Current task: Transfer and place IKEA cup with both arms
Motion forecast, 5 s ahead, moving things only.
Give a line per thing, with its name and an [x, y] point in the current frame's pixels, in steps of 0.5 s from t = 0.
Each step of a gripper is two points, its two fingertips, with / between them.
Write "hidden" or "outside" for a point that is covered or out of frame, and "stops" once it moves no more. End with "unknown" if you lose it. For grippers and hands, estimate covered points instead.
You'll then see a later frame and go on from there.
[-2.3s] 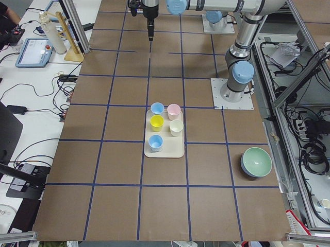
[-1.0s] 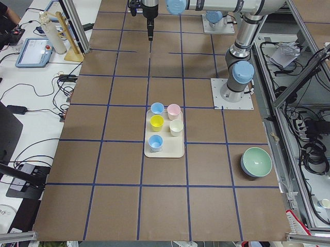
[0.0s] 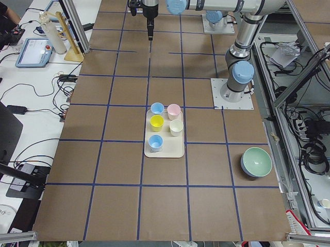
robot's left gripper: [151, 40]/[151, 30] [151, 40]/[151, 30] [151, 40]/[151, 30] [150, 40]/[150, 30] [151, 40]/[150, 30] [151, 40]/[151, 30] [151, 40]/[151, 30] [151, 41]/[152, 30] [153, 45]/[153, 32] [155, 47]/[152, 32] [153, 44]/[150, 27]

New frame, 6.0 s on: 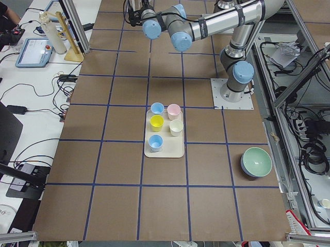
grey cup: hidden hidden hidden hidden hidden hidden hidden hidden hidden [150, 78] [155, 97]
robot's left gripper: [146, 14]/outside [148, 3]/outside outside outside outside outside outside outside [145, 25]/[145, 24] [148, 60]/[148, 59] [157, 93]/[157, 92]

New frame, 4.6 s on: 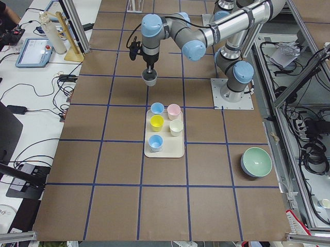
grey cup: [150, 78] [158, 108] [165, 127] [169, 135] [173, 143] [176, 144] stops
robot's left gripper: [150, 69]/[150, 69] [160, 102]/[160, 101] [168, 127]/[168, 126] [174, 135]/[174, 134] [174, 138]/[174, 137] [173, 142]/[173, 134] [172, 142]/[172, 128] [166, 129]/[168, 114] [161, 102]/[164, 88] [164, 71]/[166, 59] [166, 49]/[166, 39]

